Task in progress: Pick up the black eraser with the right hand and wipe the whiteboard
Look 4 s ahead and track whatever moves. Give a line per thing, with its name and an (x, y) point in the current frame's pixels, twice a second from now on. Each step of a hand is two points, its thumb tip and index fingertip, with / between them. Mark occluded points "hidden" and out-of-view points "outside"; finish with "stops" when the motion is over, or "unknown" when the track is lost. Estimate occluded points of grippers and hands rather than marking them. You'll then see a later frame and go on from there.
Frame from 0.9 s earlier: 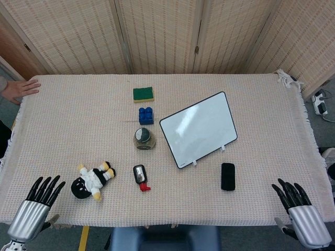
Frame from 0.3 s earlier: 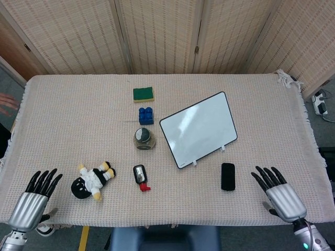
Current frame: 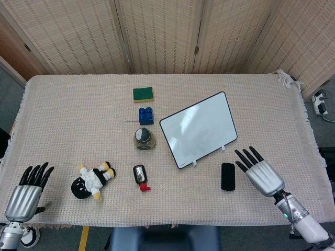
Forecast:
black eraser: (228, 177) (228, 177) (228, 177) (228, 177) (228, 176) (225, 161) (216, 140) (209, 132) (208, 131)
left robot hand: (45, 209)/(53, 167) (40, 203)/(45, 162) (41, 202)/(46, 162) (41, 202)/(46, 162) (41, 203)/(46, 162) (41, 203)/(47, 162) (40, 203)/(45, 162) (38, 203)/(43, 162) (37, 203)/(41, 162)
right robot hand: (251, 183)/(236, 162) (229, 179)/(220, 168) (226, 182)/(220, 172) (225, 182)/(219, 173) (225, 181)/(219, 172) (225, 168)/(220, 156) (218, 149)/(213, 135) (212, 141)/(205, 122) (210, 140)/(203, 117)

